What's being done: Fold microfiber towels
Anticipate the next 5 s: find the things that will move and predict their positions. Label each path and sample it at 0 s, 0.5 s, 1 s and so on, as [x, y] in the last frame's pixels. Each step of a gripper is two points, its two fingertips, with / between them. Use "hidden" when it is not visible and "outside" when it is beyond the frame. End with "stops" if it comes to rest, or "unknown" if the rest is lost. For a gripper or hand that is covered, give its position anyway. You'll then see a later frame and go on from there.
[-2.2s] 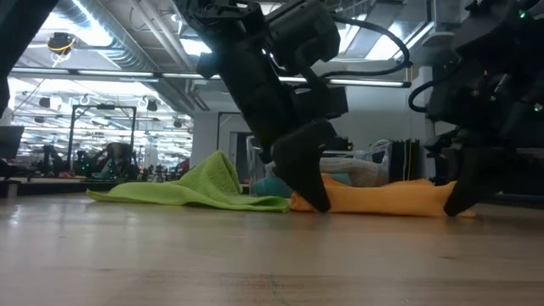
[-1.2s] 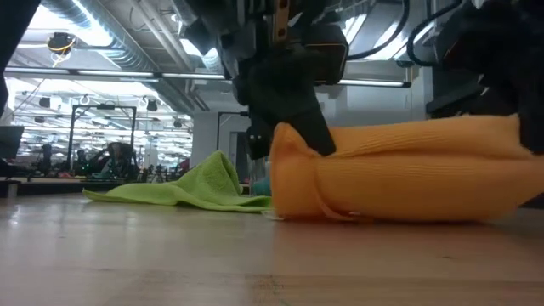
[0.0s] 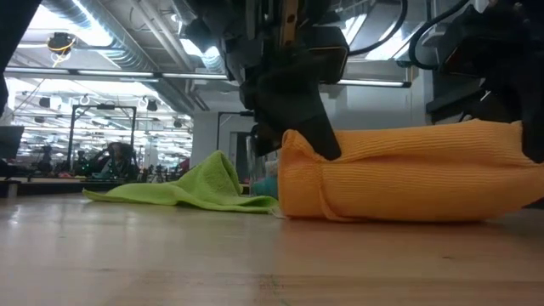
orange microfiber towel: [414, 173] [414, 191] [414, 209] [414, 216] [414, 216] [412, 215] [408, 215] [397, 213] [374, 210] [370, 209] [365, 209]
robot's left gripper: [332, 164]/[333, 161] [327, 168]/[332, 153] [324, 166]/[329, 146] [258, 149]/[259, 135] [170, 146]/[160, 140] [121, 137]/[107, 137] [157, 81]/[152, 79] [189, 71]/[188, 66] [189, 70]/[187, 66] [204, 55]/[204, 49] [216, 48]/[216, 42]
robot's right gripper: outside/[536, 163] outside outside [482, 153]/[456, 166] [423, 168]/[393, 172] [440, 184]/[399, 185] [416, 238]/[389, 235] [366, 225]/[378, 231] [333, 156]/[341, 166] [357, 164]/[338, 163] [374, 224]/[352, 219]

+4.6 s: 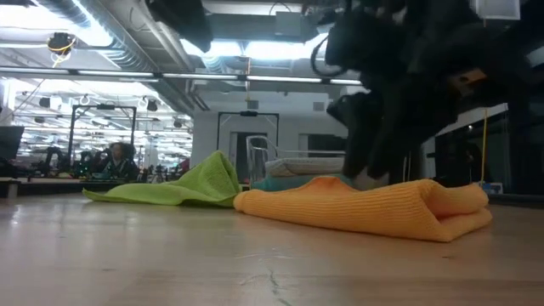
orange microfiber towel: [370, 209] [364, 209] [366, 207] [400, 220] [400, 220] [400, 220] [412, 222] [412, 221] [406, 222] stops
robot's left gripper: [209, 52]/[209, 44] [216, 48]/[217, 41] [217, 47]/[218, 40] [217, 47]/[218, 40] [219, 45]/[220, 38] [252, 63]/[256, 53] [285, 183]/[291, 184] [272, 242]/[275, 251] [269, 171]/[269, 167] [265, 151]/[262, 145] [267, 150]/[264, 144]
robot's right gripper: [371, 175]/[349, 175] [367, 233]/[351, 229] [340, 233]/[348, 237] [363, 211]/[368, 217] [370, 132]/[369, 142] [408, 88]/[396, 100] [427, 26]/[418, 41] [432, 18]/[423, 34] [435, 20]/[425, 36] [486, 23]/[463, 44] [460, 67]/[430, 94]

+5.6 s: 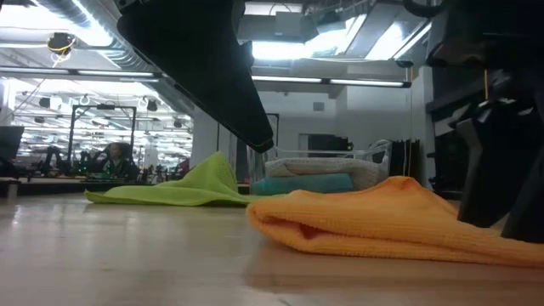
orange microfiber towel: [404, 225] [408, 225] [408, 226] [409, 226] [411, 224] [412, 222] [411, 220] [403, 211] [389, 185] [380, 131] [397, 165]
robot's left gripper: [267, 150]/[265, 144] [266, 150]/[263, 144] [296, 123]/[268, 126] [297, 192]/[277, 211] [285, 255]/[271, 276] [278, 256]/[257, 286] [284, 255]/[270, 275] [280, 258]/[279, 260] [267, 172]/[267, 172] [216, 69]/[216, 69] [278, 111]/[278, 111]
robot's right gripper: [524, 268]/[473, 241] [529, 174]/[476, 177] outside/[497, 160] outside/[505, 242] outside/[502, 245] outside/[498, 247] outside/[490, 250] [507, 263]/[498, 258] [521, 210]/[519, 210] outside [487, 125]/[486, 126]

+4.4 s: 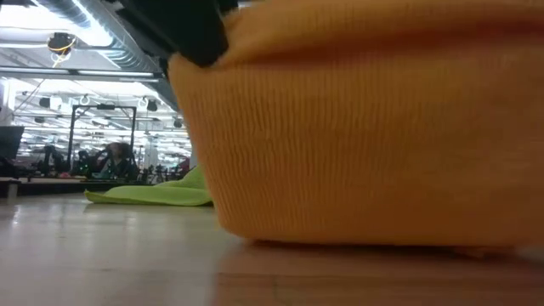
orange microfiber towel: [376, 124] [398, 156] [392, 194] [372, 207] [359, 206] [354, 206] [352, 206] [354, 209] stops
robot's left gripper: [213, 72]/[213, 72] [274, 100]/[274, 100] [276, 162]/[276, 162] [268, 208]/[268, 208] [249, 208]/[250, 210] [250, 208]/[251, 210] [250, 208]/[251, 210] [253, 206]/[254, 208] [249, 176]/[256, 178] [229, 114]/[232, 111] [165, 63]/[162, 58]
robot's right gripper: outside [508, 110]/[506, 110] [438, 183]/[438, 183] [437, 209]/[434, 205] [442, 210]/[438, 205] [446, 160]/[444, 159] [364, 149]/[363, 149] [380, 247]/[380, 247] [381, 254]/[381, 254] [356, 179]/[355, 179] [307, 61]/[305, 65]

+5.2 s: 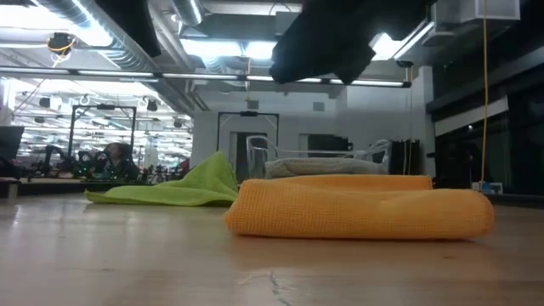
orange microfiber towel: [359, 209] [359, 209] [359, 209] [359, 209] [359, 209] [359, 209] [359, 209] [358, 208] [357, 207] [342, 203] [338, 172]
robot's left gripper: [158, 56]/[154, 52] [160, 56]/[157, 52] [164, 54]/[161, 49] [170, 50]/[168, 44] [174, 49]/[173, 44] [174, 49]/[173, 44] [182, 44]/[180, 39] [187, 47]/[186, 42] stops
robot's right gripper: [280, 60]/[278, 74] [304, 76]/[290, 100] [340, 69]/[318, 84] [379, 121]/[360, 120] [414, 120]/[368, 129] [386, 106]/[344, 126] [381, 108]/[345, 131] [370, 196]/[338, 180] [362, 269]/[350, 239] [337, 244]/[336, 239] [338, 174]/[338, 172]

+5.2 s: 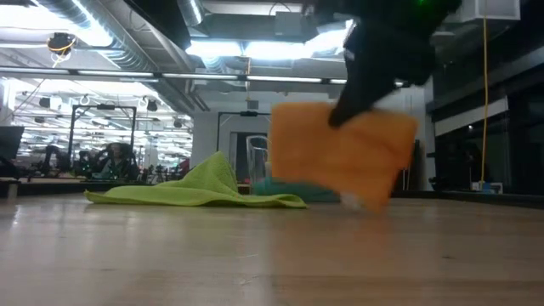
orange microfiber towel: [342, 152] [328, 95] [318, 123] [312, 145] [313, 148] [314, 153] [317, 157] stops
robot's left gripper: [189, 48]/[188, 44] [189, 48]/[188, 44] [189, 48]/[188, 44] [189, 48]/[187, 44] [189, 48]/[187, 44] [189, 48]/[187, 44] [189, 48]/[188, 44] [191, 46]/[192, 41] [198, 56]/[199, 51] [164, 92]/[161, 95] [99, 183]/[91, 192]
robot's right gripper: [335, 128]/[336, 127] [325, 53]/[326, 52] [314, 120]/[314, 119] [310, 143]/[309, 136] [300, 102]/[301, 96] [308, 139]/[311, 136] [315, 159]/[318, 157] [319, 91]/[322, 96] [425, 90]/[411, 96] [507, 120]/[486, 129] [513, 105]/[483, 124]

